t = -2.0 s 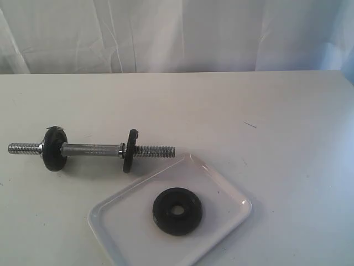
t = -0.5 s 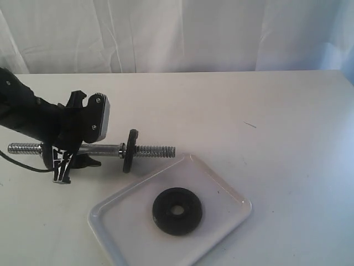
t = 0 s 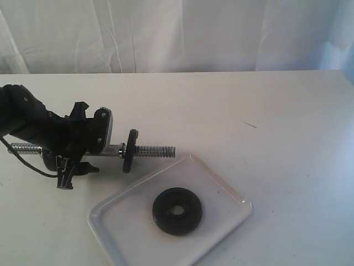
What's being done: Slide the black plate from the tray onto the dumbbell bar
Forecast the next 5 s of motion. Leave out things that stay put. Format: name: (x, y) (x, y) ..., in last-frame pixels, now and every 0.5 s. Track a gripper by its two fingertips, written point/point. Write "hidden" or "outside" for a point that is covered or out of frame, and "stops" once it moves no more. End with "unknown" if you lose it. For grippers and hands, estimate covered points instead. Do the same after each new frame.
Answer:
chrome dumbbell bar with plates: (91, 150) (91, 150) (91, 150) (89, 151) (87, 153) (87, 150) (87, 144) (87, 138) (87, 136) stops
robot's left gripper: (98, 138)/(96, 170) (99, 140)/(97, 171) (106, 138)/(104, 167) (106, 147)/(104, 164) (103, 143)/(105, 158) (102, 146)/(106, 160) (99, 128)/(105, 142) (98, 125)/(105, 138) (98, 125)/(105, 138) (96, 122)/(104, 135) (95, 119)/(104, 131)
robot's right gripper: outside outside outside outside outside outside outside outside (293, 156)/(293, 156) (195, 175)/(226, 172) (175, 154)/(213, 151)

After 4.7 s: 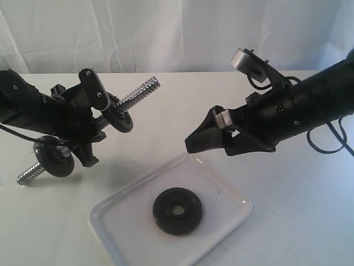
robot's right gripper: (188, 151)/(224, 153) (173, 151)/(214, 139) (156, 182)/(196, 163) (152, 192)/(192, 173) (153, 209)/(190, 179) (155, 222)/(191, 190) (154, 221)/(192, 190) (151, 218)/(190, 186) (153, 224)/(189, 187) (158, 234)/(192, 196) (158, 231)/(192, 197)

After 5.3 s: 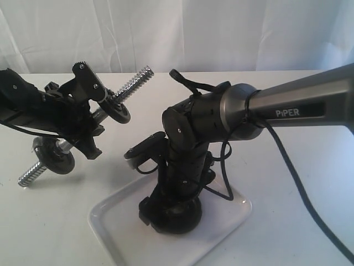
black weight plate: (176, 209) (175, 165) (181, 131) (186, 98) (191, 65) (184, 72) (176, 80) (169, 89) (163, 97) (154, 102) (140, 128)
chrome dumbbell bar with plates: (84, 130) (84, 130) (87, 133) (91, 137) (94, 140) (97, 140) (100, 141) (101, 142) (100, 144) (99, 144) (98, 153)
robot's left gripper: (93, 115)/(103, 127) (93, 115)/(103, 127) (94, 119)/(104, 130) (102, 124)/(111, 135) (105, 125)/(114, 137) (112, 129)/(120, 143) (112, 127)/(120, 140) (112, 127)/(120, 140) (111, 130)/(119, 144) (111, 127)/(119, 141) (111, 143)/(117, 157)
robot's right gripper: (159, 232)/(193, 199) (147, 177)/(191, 159) (150, 100)/(188, 114) (154, 70)/(181, 96) (172, 44)/(195, 73) (171, 57)/(193, 85) (166, 60)/(193, 84) (149, 71)/(178, 94) (142, 84)/(170, 108) (138, 78)/(164, 102) (134, 62)/(161, 94)

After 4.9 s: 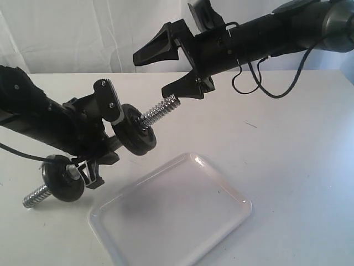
black weight plate: (140, 128) (140, 127) (140, 130) (135, 131) (135, 128) (141, 124) (142, 126) (142, 128) (143, 130) (146, 135) (147, 136)
robot's left gripper: (111, 138)/(118, 152) (111, 141)/(117, 156) (111, 141)/(117, 155) (104, 141)/(111, 155) (106, 140)/(113, 153) (112, 134)/(120, 146) (112, 135)/(120, 146) (113, 135)/(121, 147) (113, 136)/(121, 147) (116, 139)/(124, 151) (117, 141)/(125, 152)
robot's right gripper: (135, 63)/(161, 94) (160, 53)/(162, 56) (225, 60)/(225, 60) (270, 98)/(270, 98) (301, 156)/(301, 156) (307, 155)/(308, 155) (308, 159)/(308, 159) stops

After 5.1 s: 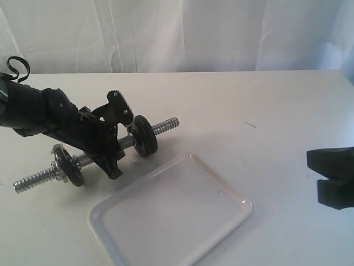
black weight plate: (147, 135) (141, 125) (135, 115) (131, 109) (129, 104) (127, 99) (127, 101) (128, 107) (132, 110) (139, 110) (141, 112)
chrome dumbbell bar with plates: (103, 152) (99, 142) (95, 132) (92, 124) (91, 119) (89, 114) (88, 114) (88, 117) (91, 121) (99, 125) (101, 128)
robot's left gripper: (117, 141)/(125, 152) (116, 127)/(131, 146) (113, 114)/(126, 127) (83, 103)/(85, 104) (93, 93)/(95, 94) (98, 98)/(99, 99) (102, 103)/(103, 104) (99, 108)/(101, 109) (97, 114)/(98, 115) (109, 122)/(111, 123) (112, 123)/(113, 124)
robot's right gripper: (308, 161)/(308, 161) (308, 161)/(308, 161) (307, 161)/(307, 161) (305, 161)/(305, 161) (305, 155)/(305, 155) (304, 155)/(304, 155) (304, 155)/(304, 155) (304, 156)/(304, 156) (301, 156)/(302, 156) stops

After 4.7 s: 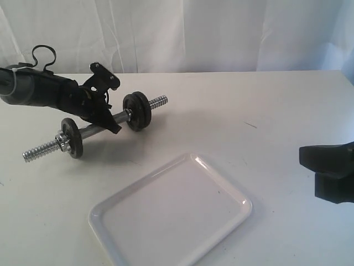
black weight plate: (141, 110) (141, 113) (142, 116) (138, 115) (135, 114) (131, 113) (132, 113) (129, 112) (124, 109) (136, 114) (153, 121)
chrome dumbbell bar with plates: (102, 126) (101, 130) (101, 134) (105, 138) (106, 139) (103, 138) (103, 137) (99, 136) (93, 133) (101, 136) (113, 143)
robot's left gripper: (110, 122)/(112, 123) (111, 122)/(113, 123) (109, 127)/(110, 128) (100, 122)/(115, 133) (103, 124)/(114, 132) (100, 118)/(114, 130) (99, 117)/(114, 130) (100, 109)/(116, 122) (108, 115)/(109, 116) (118, 119)/(119, 120) (123, 121)/(124, 122)

